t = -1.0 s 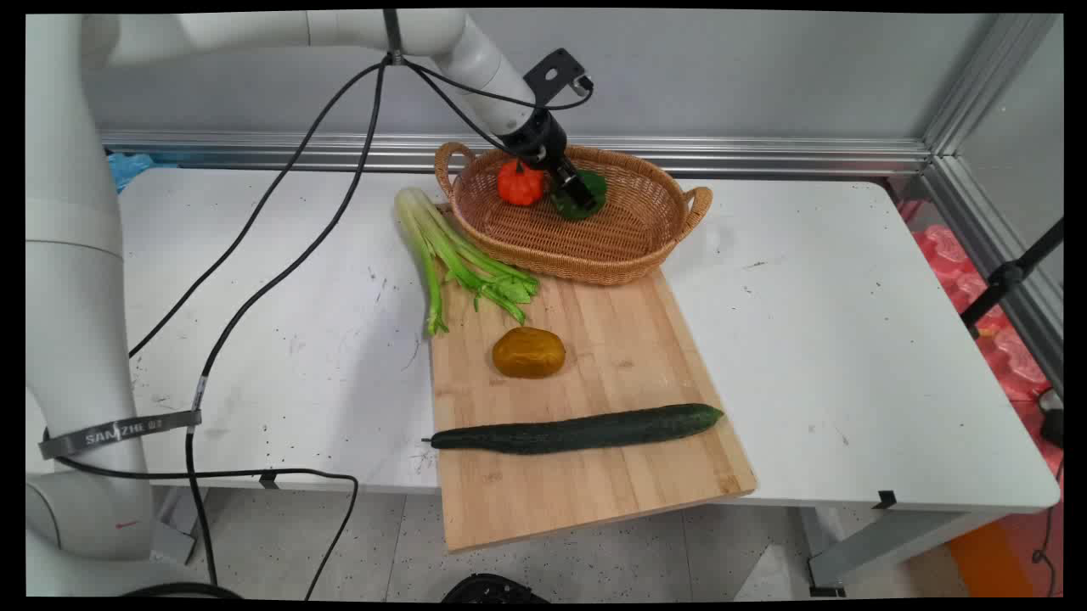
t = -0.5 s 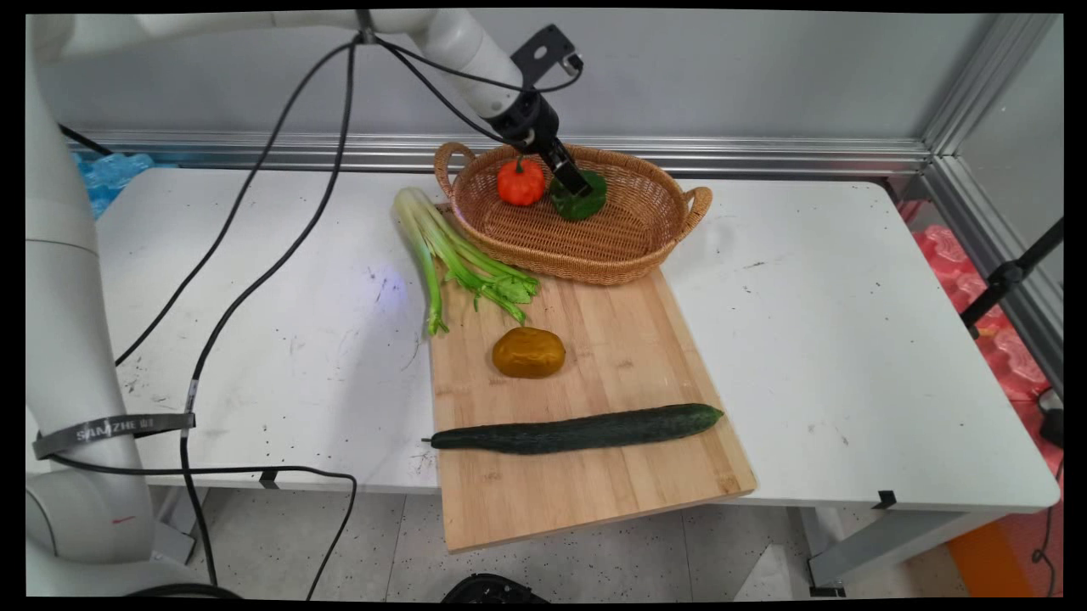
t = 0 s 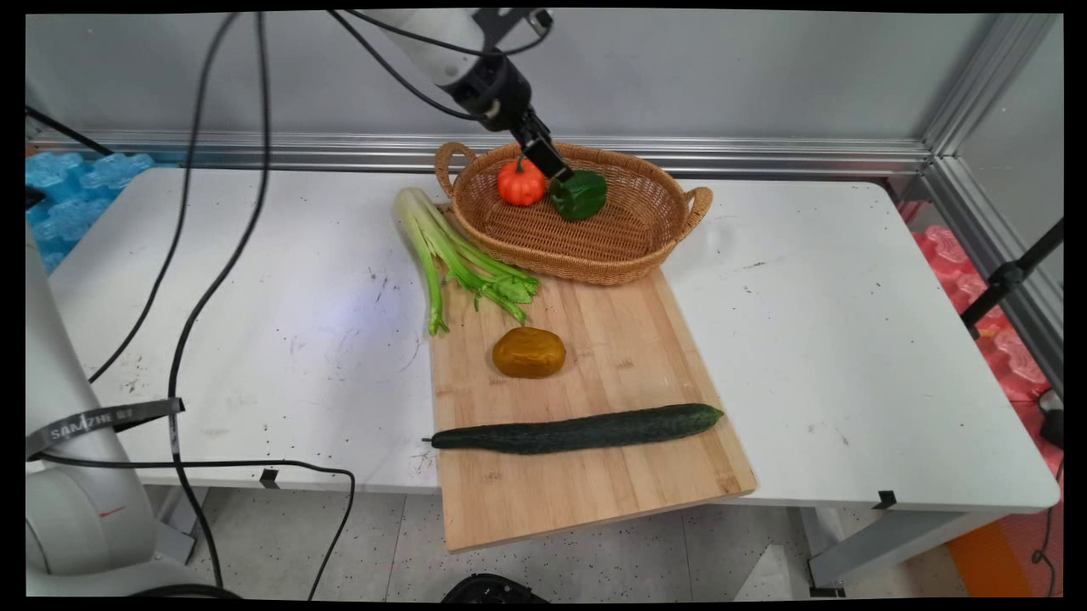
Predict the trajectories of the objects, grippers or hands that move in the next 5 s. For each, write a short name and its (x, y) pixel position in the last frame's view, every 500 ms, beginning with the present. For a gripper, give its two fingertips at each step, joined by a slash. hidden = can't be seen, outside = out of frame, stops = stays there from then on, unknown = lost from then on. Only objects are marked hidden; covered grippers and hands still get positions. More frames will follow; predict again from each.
yellow-brown potato: (528, 351) (528, 351) (528, 351) (528, 351) (528, 351) (528, 351) (529, 352) (530, 353) (524, 348) (518, 318) (524, 249)
black robot gripper: (566, 178)/(552, 148) (516, 201)/(505, 153) (464, 236)/(462, 178) (447, 272)/(453, 210) (473, 302)/(481, 238) (498, 334)/(507, 272) (519, 361)/(527, 302) (533, 378)/(541, 324) (535, 374)/(538, 325) (532, 343)/(530, 296) (544, 270)/(535, 226)

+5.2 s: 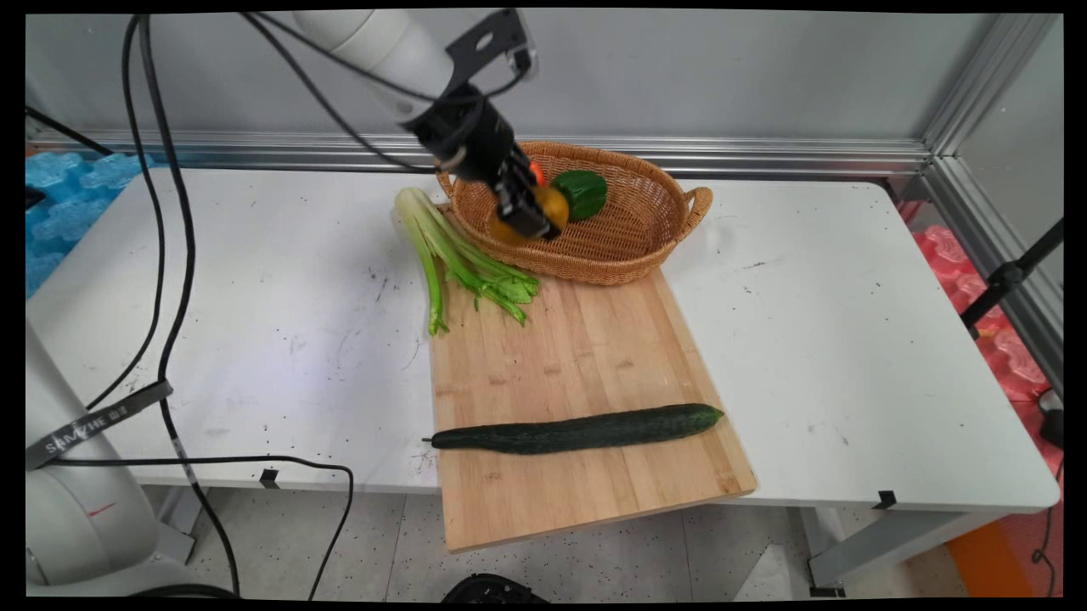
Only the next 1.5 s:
yellow-brown potato: (528, 216) (560, 173) (591, 174) (608, 185)
black robot gripper: (552, 234)/(538, 192) (583, 188)/(567, 154) (614, 185)/(597, 156) (630, 194)/(613, 165)

